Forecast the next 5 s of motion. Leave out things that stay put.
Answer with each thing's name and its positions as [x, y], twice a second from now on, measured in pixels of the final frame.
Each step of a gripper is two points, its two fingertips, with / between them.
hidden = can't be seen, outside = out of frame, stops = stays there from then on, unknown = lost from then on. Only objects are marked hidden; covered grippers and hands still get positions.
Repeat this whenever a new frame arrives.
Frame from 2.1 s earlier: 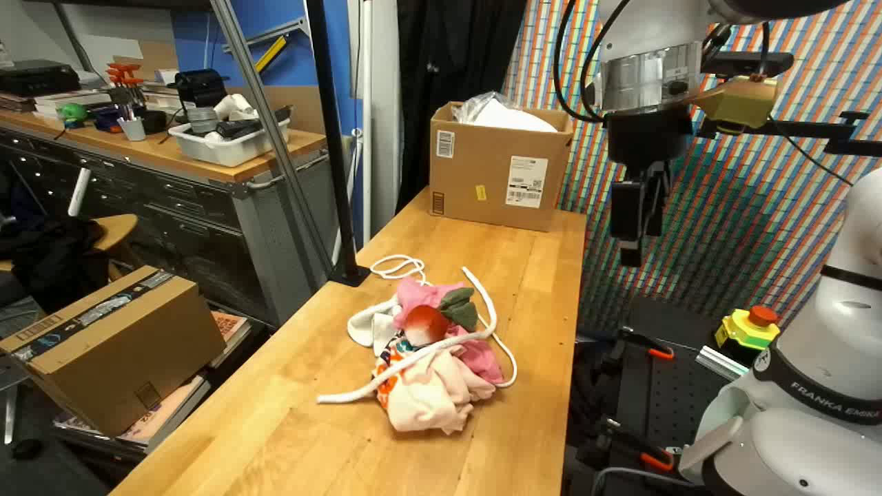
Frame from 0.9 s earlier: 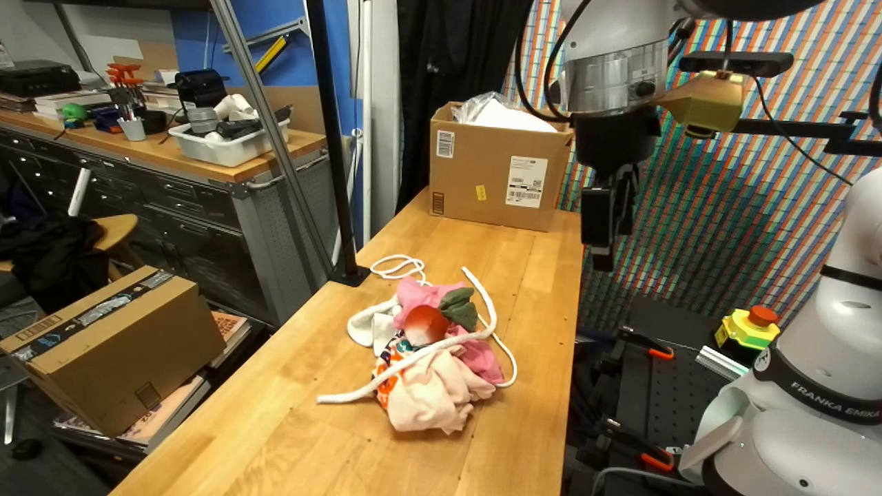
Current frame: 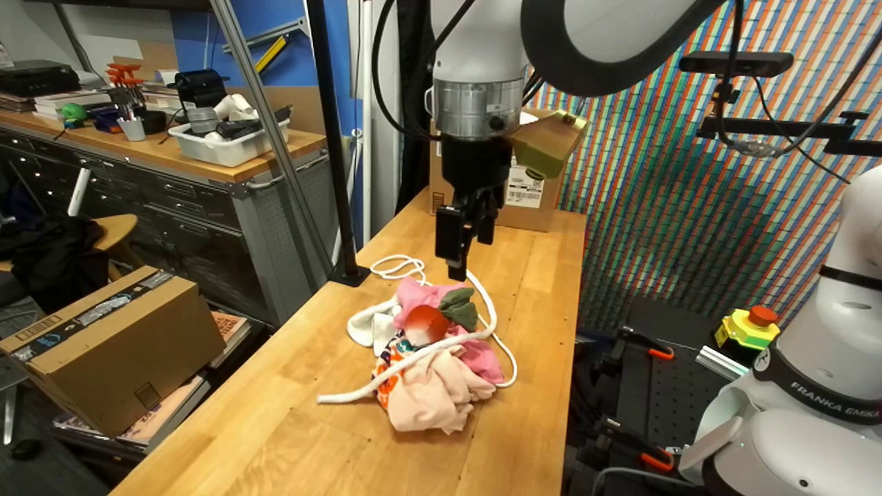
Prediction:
red plush radish with green leaves: [437, 318] [437, 318] [437, 318] [437, 318] [437, 318] [438, 318] [440, 320] [438, 315] [425, 286] [418, 244] [417, 222]
gripper: [485, 241]/[460, 275] [454, 269]/[423, 304] [421, 271]/[386, 306] [430, 284]/[395, 312] [439, 293]/[404, 318] [445, 306]/[411, 331] [437, 318]/[420, 331] [430, 320]/[424, 324] [416, 275]/[410, 279] [409, 227]/[403, 230] [410, 209]/[403, 212]

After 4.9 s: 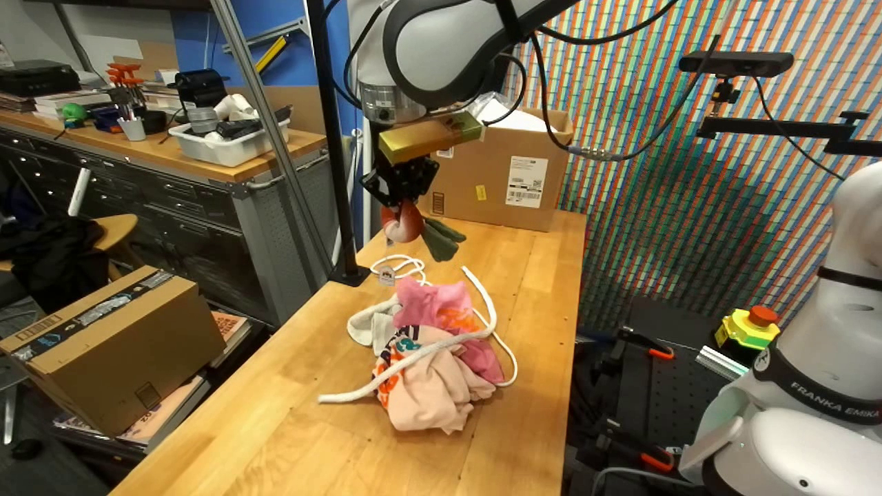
red plush radish with green leaves: [416, 229] [421, 204] [426, 179] [430, 177] [434, 174] [434, 210] [430, 245] stops
gripper: [409, 217]/[402, 219] [414, 186]/[408, 189] [421, 170]/[416, 172] [429, 164]/[424, 166] [434, 160]/[429, 162] [442, 152]/[421, 159] [443, 152]/[411, 163] [420, 186]/[388, 203] [431, 225]/[399, 247] [455, 270]/[424, 295] [460, 282]/[429, 303]

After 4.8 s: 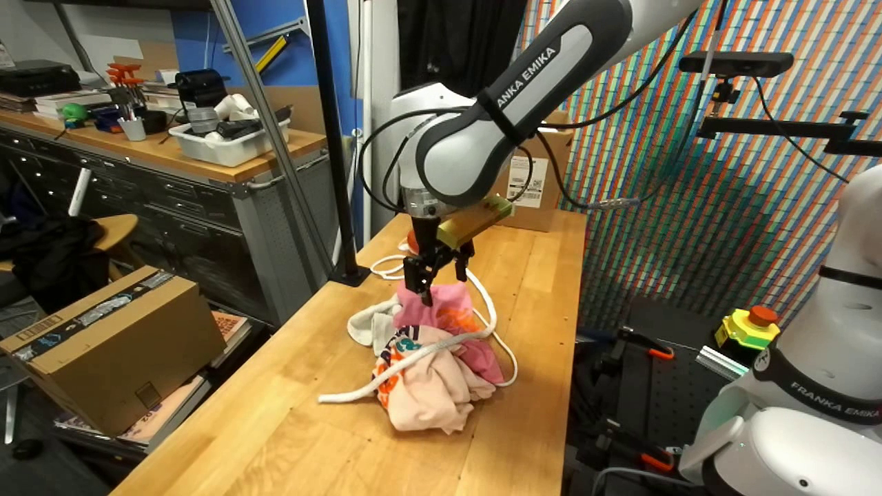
bright pink cloth: [449, 327] [449, 327] [449, 327] [449, 327] [449, 327] [450, 326] [447, 320] [434, 299] [433, 261] [435, 224] [467, 216]
gripper: [461, 280]/[430, 303] [457, 287]/[426, 306] [456, 304]/[429, 327] [449, 311]/[425, 339] [445, 304]/[421, 328] [439, 315]/[430, 324] [435, 314]/[433, 316] [421, 270]/[419, 272] [412, 216]/[410, 218] [434, 176]/[431, 177] [475, 165]/[472, 166]

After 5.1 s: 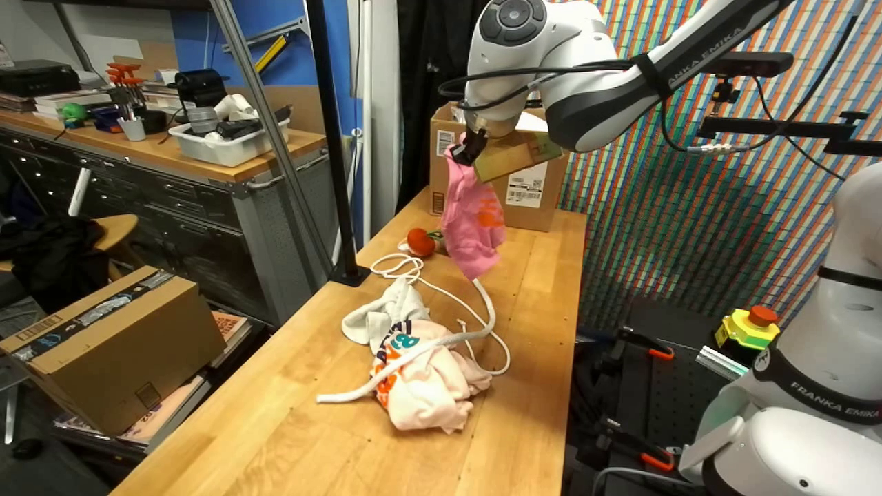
bright pink cloth: [471, 215] [502, 208] [532, 211] [527, 242] [524, 260] [524, 260] [524, 260] [524, 260] hidden hidden [524, 260]
gripper: [480, 164]/[477, 165] [516, 157]/[513, 158] [547, 149]/[543, 149] [554, 156]/[528, 158] [526, 189]/[486, 199] [508, 246]/[469, 267] [493, 307]/[460, 342] [479, 347]/[453, 392] [448, 357]/[420, 399] [452, 368]/[425, 408] [452, 389]/[435, 416]

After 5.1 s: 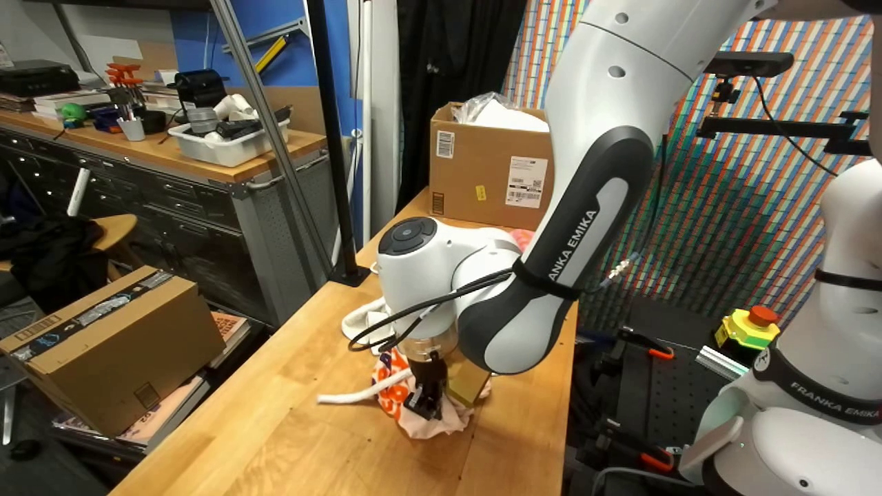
peach printed shirt: [427, 386] [427, 389] [430, 383] [455, 349] [489, 329] [508, 339] [486, 369] [435, 410] [383, 438] [327, 448] [280, 455]
thick white rope: [427, 358] [421, 355] [415, 338] [421, 309] [437, 326] [455, 368] stops
gripper: [449, 394]/[436, 415] [443, 395]/[439, 403] [441, 355]/[436, 362] [462, 302]/[456, 309] [507, 276]/[503, 282] [520, 277]/[517, 284] [501, 314]/[498, 323] [444, 352]/[441, 363] [396, 385]/[392, 398] [353, 390]/[348, 403] [270, 406]/[261, 419]

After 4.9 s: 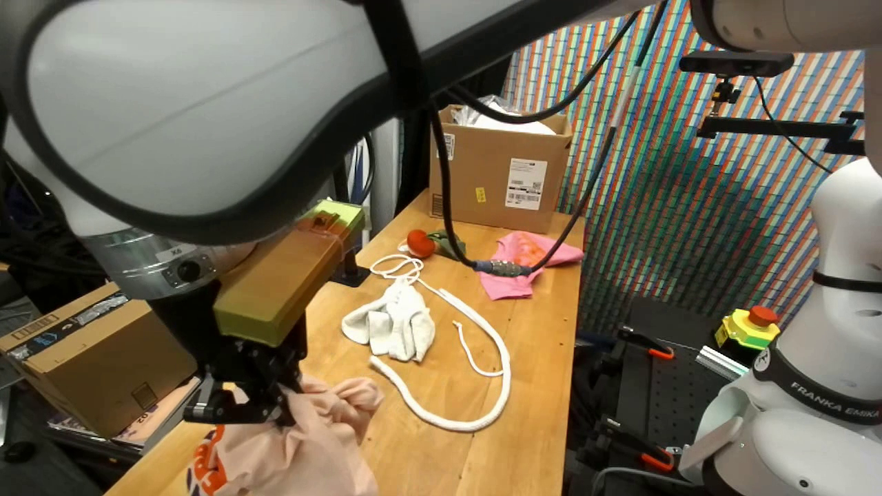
peach printed shirt: [287, 455] [260, 456] [244, 457] stops
gripper: [302, 401]/[294, 415] [228, 399]/[211, 418] [260, 354]/[215, 407] [308, 302]/[262, 347] [364, 280]/[324, 310] [402, 311]/[362, 335] [420, 323]/[382, 343] [417, 321]/[379, 337] [420, 312]/[383, 329] [420, 316]/[390, 331] [412, 324]/[403, 329]

